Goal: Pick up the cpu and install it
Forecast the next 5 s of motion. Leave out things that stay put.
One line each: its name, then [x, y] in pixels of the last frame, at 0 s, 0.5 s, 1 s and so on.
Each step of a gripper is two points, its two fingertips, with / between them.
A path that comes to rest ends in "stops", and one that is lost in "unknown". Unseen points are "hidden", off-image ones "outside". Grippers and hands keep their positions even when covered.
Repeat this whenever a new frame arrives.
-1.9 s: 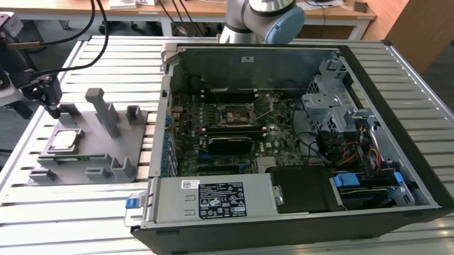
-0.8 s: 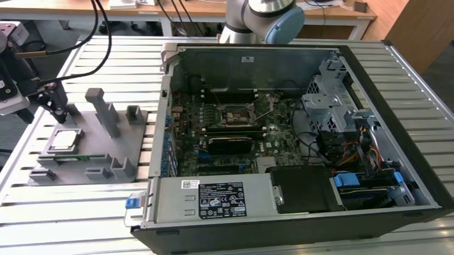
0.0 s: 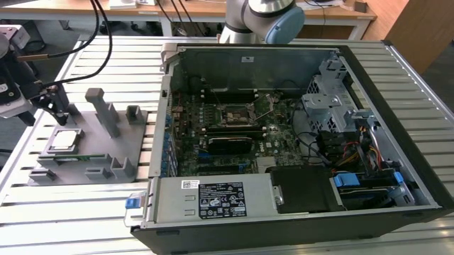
gripper: [67, 133]/[40, 135] [68, 135]/[41, 137] [69, 136]/[42, 139] [71, 138]/[44, 140] [72, 140]/[46, 142] [73, 141]/[47, 144] [74, 143]/[48, 145] [76, 144]/[50, 147] [76, 145]/[51, 147] stops

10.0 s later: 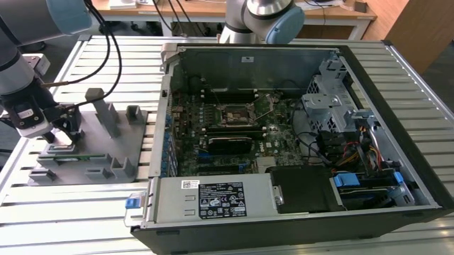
silver CPU chip: [63, 138] [62, 137] [61, 135] [60, 134] [58, 132] [57, 131] [55, 130] [54, 128] [53, 127] stops
gripper: [79, 150]/[59, 151] [78, 149]/[58, 150] [77, 148]/[57, 149] [76, 147]/[56, 148] [75, 145]/[55, 147] [74, 144]/[54, 146] [73, 143]/[53, 144] [72, 141]/[51, 142] [71, 140]/[50, 141] stops

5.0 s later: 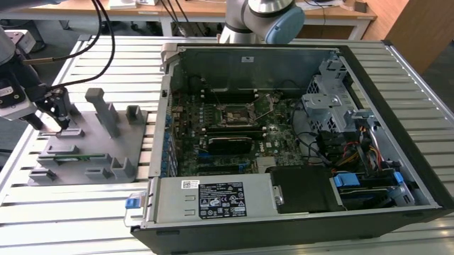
silver CPU chip: [51, 124] [50, 123] [50, 122] [49, 122] [49, 122] [49, 122] [48, 121] [47, 120] [46, 119] [45, 118] [43, 116]
gripper: [69, 137]/[47, 139] [68, 136]/[47, 138] [68, 136]/[46, 138] [67, 136]/[46, 137] [67, 135]/[45, 137] [67, 135]/[45, 137] [66, 134]/[44, 136] [65, 133]/[43, 135] [64, 132]/[42, 134] stops

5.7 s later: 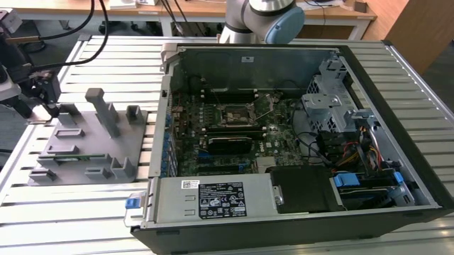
silver CPU chip: [41, 114] [39, 112] [36, 110] [34, 108] [32, 106] [31, 104] [30, 102] [28, 101] [27, 99] [25, 97] [23, 96]
gripper: [60, 127]/[37, 128] [58, 125]/[35, 126] [57, 123]/[33, 124] [55, 121]/[31, 122] [53, 119]/[29, 120] [52, 117]/[28, 119] [51, 116]/[27, 118] [50, 114]/[25, 116] [49, 113]/[24, 115] [47, 112]/[23, 113] [46, 110]/[21, 112]

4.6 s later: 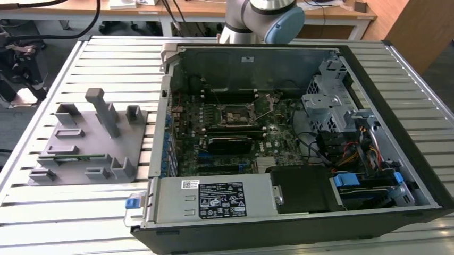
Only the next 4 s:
silver CPU chip: [25, 97] [23, 95] [21, 94] [20, 92] [18, 91] [18, 90] [17, 89] stops
gripper: [47, 111]/[22, 113] [46, 110]/[21, 111] [45, 108]/[19, 110] [44, 107]/[18, 108] [42, 105]/[17, 107] [41, 104]/[15, 105] stops

